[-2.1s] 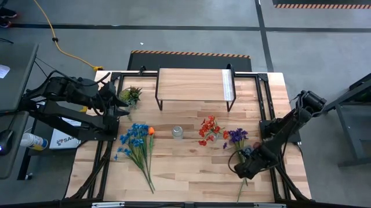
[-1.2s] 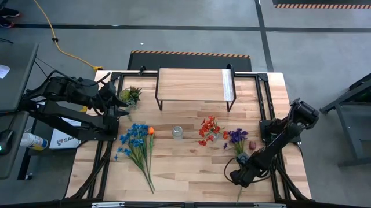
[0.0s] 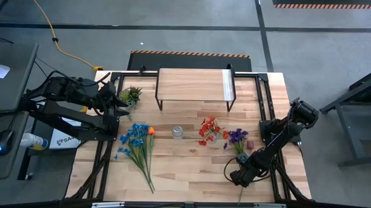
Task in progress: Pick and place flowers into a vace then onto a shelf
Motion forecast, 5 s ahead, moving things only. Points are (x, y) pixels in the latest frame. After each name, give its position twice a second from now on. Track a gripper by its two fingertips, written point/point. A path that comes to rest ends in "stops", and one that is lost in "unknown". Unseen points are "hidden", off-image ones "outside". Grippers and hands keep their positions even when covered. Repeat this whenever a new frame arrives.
dark red tulip: (245, 168) (242, 168) (243, 168) (245, 168) (246, 168) (246, 168) (247, 168) (249, 165) (252, 161) (256, 156) (250, 140)
purple flower bunch: (238, 146) (231, 149) stops
robot's right gripper: (245, 178)/(249, 177) (246, 179)/(246, 178) (246, 179)/(247, 179) (247, 181)/(249, 180) (250, 181)/(253, 179) (249, 174)/(253, 172) (248, 173)/(252, 171) (248, 171)/(250, 170) (251, 171)/(251, 170) (260, 162)/(260, 162) (259, 145)/(259, 145)

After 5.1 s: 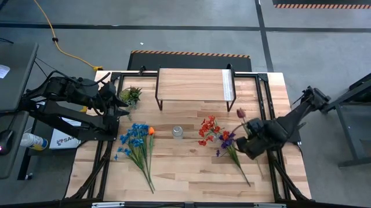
dark red tulip: (248, 135) (239, 108) (250, 74) (255, 69) (248, 107) (241, 146) (242, 121) (241, 102) (235, 107) (231, 103) (226, 105)
robot's right gripper: (252, 139)/(252, 139) (241, 117)/(241, 117) (247, 71)/(247, 71) (233, 87)/(233, 87) (245, 126)/(245, 126) (228, 140)/(228, 140) (244, 109)/(244, 109) (233, 108)/(233, 108) (230, 113)/(230, 113) (230, 107)/(230, 107) (223, 111)/(223, 111)

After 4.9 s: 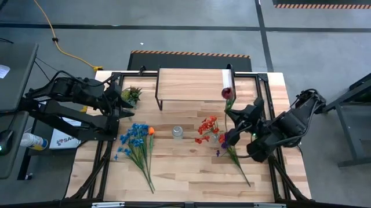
dark red tulip: (228, 104) (226, 101) (228, 94) (240, 84) (258, 75) (262, 79) (265, 83) (264, 93) (256, 108) (250, 113) (242, 114)
robot's left gripper: (133, 108)/(134, 115) (133, 108)/(134, 115) (133, 108)/(134, 115) (133, 108)/(134, 115) (133, 106)/(135, 114) (138, 103)/(139, 110) (142, 101)/(144, 108) (146, 102)/(148, 109) (146, 103)/(148, 110) (149, 102)/(152, 110) (156, 107)/(158, 115)
robot's right gripper: (226, 110)/(226, 110) (224, 106)/(224, 106) (227, 97)/(227, 97) (238, 88)/(238, 88) (261, 76)/(261, 76) (277, 64)/(277, 64) (268, 80)/(268, 80) (252, 103)/(252, 103) (244, 116)/(244, 116) (236, 121)/(236, 121) (230, 119)/(230, 119)

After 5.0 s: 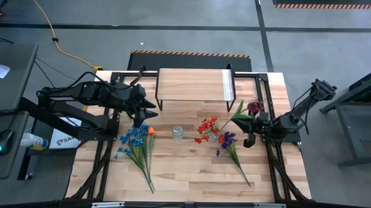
dark red tulip: (242, 114) (239, 115) (240, 114) (239, 114) (234, 118) (230, 121) (231, 120) (232, 119) (231, 120) (232, 121) (230, 125)
robot's right gripper: (230, 119)/(230, 119) (227, 121)/(227, 121) (229, 118)/(229, 118) (228, 119)/(228, 119) (226, 123)/(226, 123) (223, 127)/(223, 127) (223, 126)/(223, 126) (224, 124)/(224, 124) (223, 124)/(223, 124) (222, 127)/(223, 124) (222, 128)/(223, 125)

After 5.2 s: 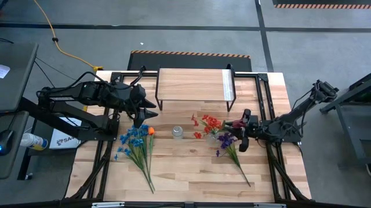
robot's left gripper: (156, 107)/(158, 115) (156, 107)/(158, 115) (156, 107)/(158, 115) (156, 107)/(158, 115) (156, 107)/(157, 115) (156, 110)/(157, 118) (155, 115)/(156, 122) (149, 129)/(148, 137) (143, 146)/(142, 155) (133, 162)/(132, 172) (132, 162)/(131, 172)
robot's right gripper: (224, 127)/(224, 124) (224, 129)/(225, 126) (224, 131)/(225, 127) (227, 134)/(227, 129) (235, 138)/(234, 135) (248, 148)/(246, 147) (255, 158)/(255, 157) (250, 162)/(250, 161) (248, 162)/(248, 161) (248, 156)/(246, 156) (254, 162)/(252, 161)

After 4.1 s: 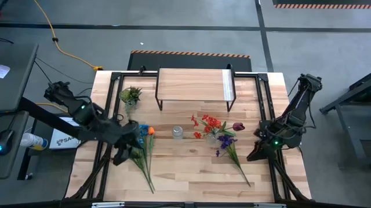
robot's left gripper: (141, 149)/(140, 159) (132, 163)/(130, 173) (134, 162)/(134, 172) (141, 163)/(143, 173) (142, 161)/(144, 170) (142, 161)/(144, 170) (143, 157)/(145, 166) (142, 157)/(145, 166) stops
robot's right gripper: (247, 160)/(246, 159) (249, 157)/(247, 157) (255, 162)/(252, 162) (259, 167)/(256, 165) (257, 163)/(253, 161) (272, 147)/(271, 142) (273, 157)/(274, 151) (269, 160)/(269, 154) (269, 162)/(269, 156) (266, 161)/(268, 156) (258, 170)/(261, 165)

